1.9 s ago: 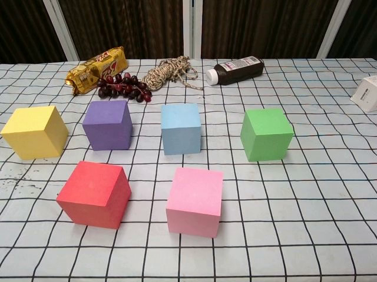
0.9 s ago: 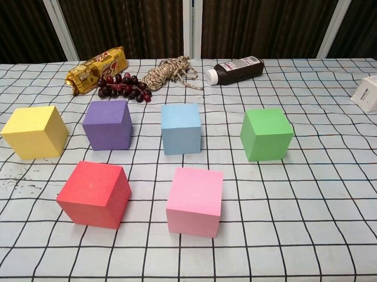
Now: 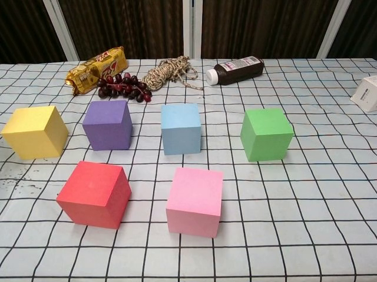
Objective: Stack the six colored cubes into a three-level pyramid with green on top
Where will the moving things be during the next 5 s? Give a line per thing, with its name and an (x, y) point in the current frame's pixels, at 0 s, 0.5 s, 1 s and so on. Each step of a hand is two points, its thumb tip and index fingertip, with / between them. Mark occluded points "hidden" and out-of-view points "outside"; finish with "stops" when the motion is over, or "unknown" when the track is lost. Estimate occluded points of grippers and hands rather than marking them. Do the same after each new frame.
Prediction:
yellow cube: (35, 133) (35, 133) (35, 133) (37, 133) (50, 127) (65, 125) (73, 126) (76, 126) (83, 127) (89, 127) (90, 126)
purple cube: (108, 125) (108, 125) (108, 125) (108, 125) (108, 125) (108, 125) (112, 125) (114, 125) (121, 125) (126, 125) (127, 125)
left robot hand: outside (4, 143)/(19, 72) (20, 143)/(31, 75) (34, 145)/(45, 80) (49, 136)/(58, 72) (66, 134)/(75, 70) (74, 134)/(84, 71) (77, 134)/(87, 73) (85, 135)/(95, 74) (91, 135)/(101, 74) (91, 135)/(101, 74)

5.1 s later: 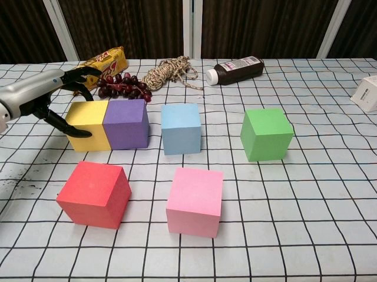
yellow cube: (90, 126) (92, 126) (91, 125) (91, 125) (91, 125) (91, 125) (92, 127) (95, 128) (98, 128) stops
purple cube: (127, 125) (128, 125) (128, 125) (128, 125) (129, 125) (130, 125) (131, 125) (134, 125) (136, 125) stops
left robot hand: (91, 135)/(101, 73) (94, 135)/(104, 74) (94, 137)/(105, 75) (92, 139)/(105, 78) (94, 136)/(104, 75) (94, 136)/(104, 75) (94, 138)/(104, 76) (98, 140)/(108, 77) (102, 139)/(111, 77) (101, 141)/(112, 79) (96, 136)/(107, 71)

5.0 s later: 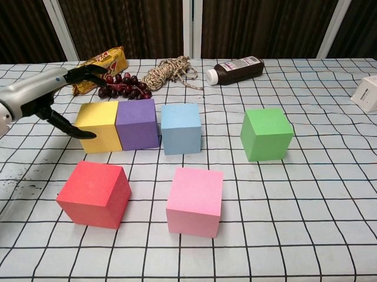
light blue cube: (181, 129) (181, 129) (181, 129) (181, 129) (183, 126) (187, 118) (181, 116) (177, 117) (176, 119) stops
right robot hand: outside outside (261, 96)/(242, 24) (205, 132)/(180, 68) (189, 137)/(166, 78) (190, 129)/(165, 72) (183, 126)/(158, 71) (179, 128)/(154, 73) (178, 130)/(153, 75) stops

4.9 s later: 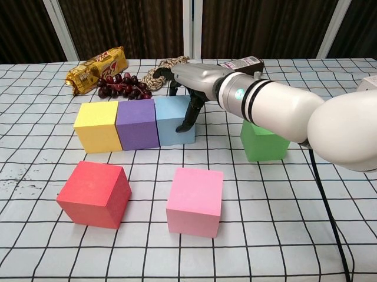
right robot hand: (176, 131)/(154, 77) (177, 132)/(154, 78) (176, 132)/(153, 78) (174, 132)/(152, 78) (174, 132)/(152, 78) (173, 133)/(151, 80) (174, 139)/(150, 83) (191, 126)/(167, 69) (199, 119)/(180, 66) (192, 117)/(174, 65) (200, 96)/(179, 38)

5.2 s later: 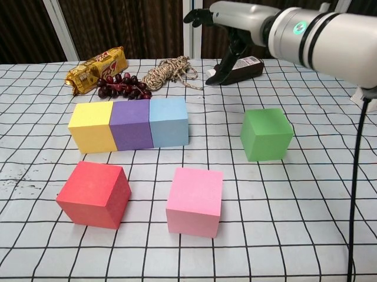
pink cube: (195, 202) (195, 202) (195, 202) (195, 202) (193, 202) (200, 179) (203, 135) (175, 82) (161, 77) (146, 79) (139, 88)
right robot hand: (207, 83)/(184, 21) (223, 127)/(190, 46) (240, 196)/(197, 99) (227, 223)/(187, 127) (207, 227)/(173, 136) (212, 204)/(181, 113) (216, 157)/(184, 68) (191, 96)/(149, 18) (175, 87)/(136, 23) (161, 88)/(119, 26) (154, 97)/(110, 38)

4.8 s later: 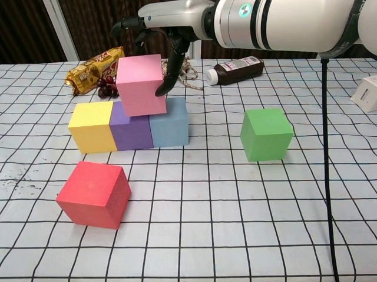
pink cube: (141, 85) (136, 92) (137, 92) (139, 93) stops
right robot hand: (156, 95)/(112, 35) (151, 100)/(107, 42) (151, 100)/(109, 44) (153, 102)/(112, 46) (155, 102)/(115, 47) (156, 102)/(117, 48) (141, 88)/(100, 23) (166, 49)/(128, 0) (190, 56)/(146, 5) (183, 133)/(115, 36) (164, 193)/(101, 104)

